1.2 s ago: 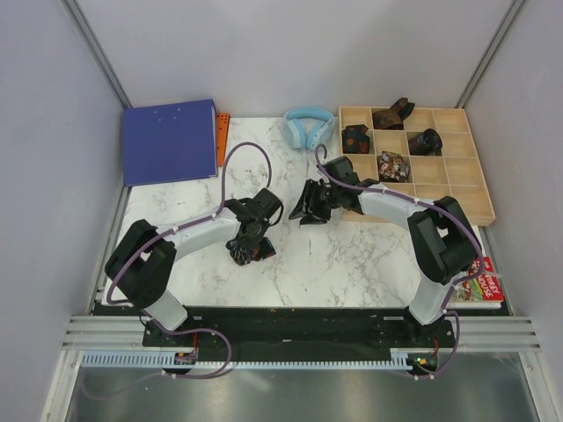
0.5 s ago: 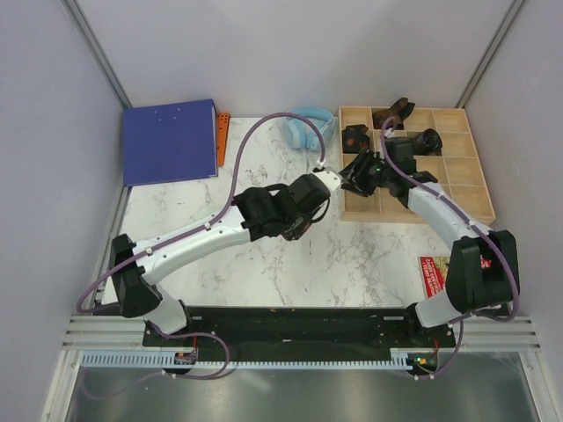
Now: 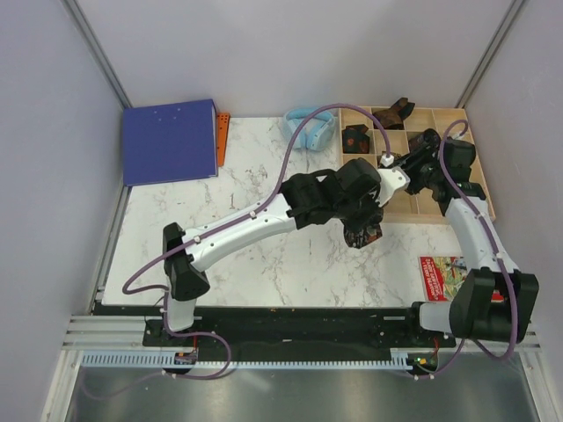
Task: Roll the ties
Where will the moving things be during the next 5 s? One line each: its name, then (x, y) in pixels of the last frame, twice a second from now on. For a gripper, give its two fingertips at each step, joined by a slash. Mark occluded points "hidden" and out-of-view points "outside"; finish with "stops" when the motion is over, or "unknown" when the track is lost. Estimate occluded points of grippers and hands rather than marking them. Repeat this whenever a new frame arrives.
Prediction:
dark blue floral rolled tie: (362, 231) (384, 223) (385, 208) (384, 212) (369, 202) (359, 193) stops
robot's left gripper: (368, 222)/(368, 222) (389, 215)/(389, 216) (380, 183)/(380, 183) (377, 189)/(378, 190) (364, 180)/(364, 180) (357, 182)/(357, 182) (364, 181)/(364, 181) (349, 177)/(372, 191) (332, 152)/(359, 164) (296, 194)/(322, 204) (255, 224)/(282, 232)
robot's right gripper: (385, 165)/(391, 176) (369, 185)/(369, 185) (367, 199)/(367, 199) (368, 208)/(368, 208) (365, 222)/(366, 222) (366, 223)/(366, 224) (366, 224)/(367, 225) (366, 223)/(367, 224) (366, 199)/(367, 200) (349, 174)/(351, 176) (317, 189)/(327, 192)

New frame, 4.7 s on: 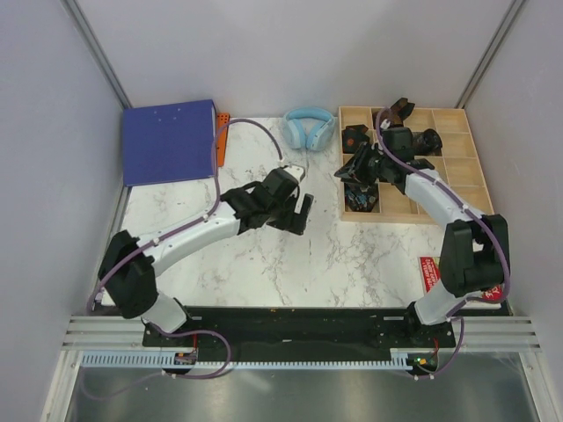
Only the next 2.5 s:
robot's left gripper: (278, 216)/(305, 225) (238, 228)/(266, 236) (213, 237)/(242, 243) stops
robot's right gripper: (336, 174)/(341, 178) (316, 203)/(327, 204) (320, 248)/(333, 249) (319, 242)/(333, 243) (324, 239)/(337, 240) (335, 234)/(348, 237)

